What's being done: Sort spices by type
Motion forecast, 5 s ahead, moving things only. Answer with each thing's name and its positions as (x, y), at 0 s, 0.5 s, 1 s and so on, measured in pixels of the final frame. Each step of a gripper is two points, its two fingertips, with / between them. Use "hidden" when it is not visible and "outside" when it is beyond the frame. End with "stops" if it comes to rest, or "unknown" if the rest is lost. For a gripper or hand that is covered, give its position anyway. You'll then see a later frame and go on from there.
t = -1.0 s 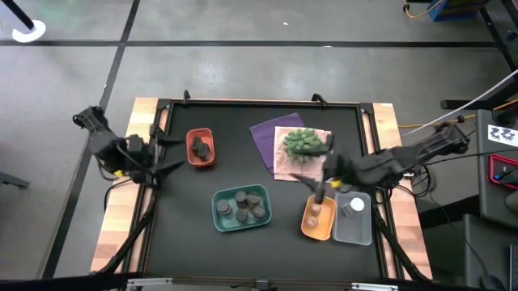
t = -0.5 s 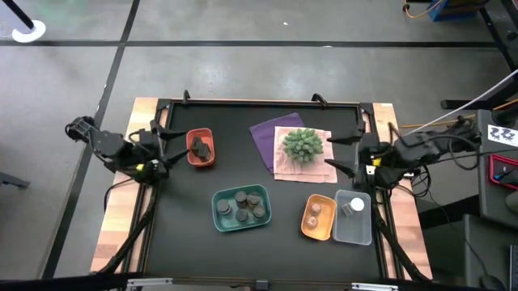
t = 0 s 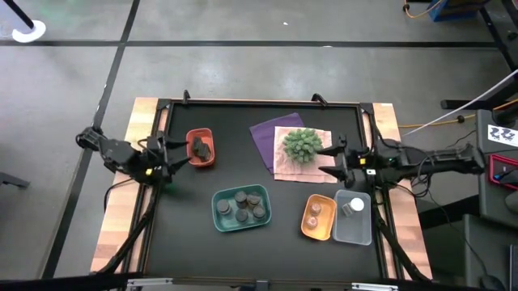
robot's left gripper: (188, 140)/(192, 154) (199, 163)/(197, 178) (202, 160)/(201, 176) (201, 142)/(205, 156) stops
robot's right gripper: (318, 167)/(317, 152) (319, 174)/(316, 162) (322, 182)/(316, 168) (317, 179)/(315, 164) (316, 180)/(316, 167) (319, 180)/(318, 166) (323, 175)/(322, 160) stops

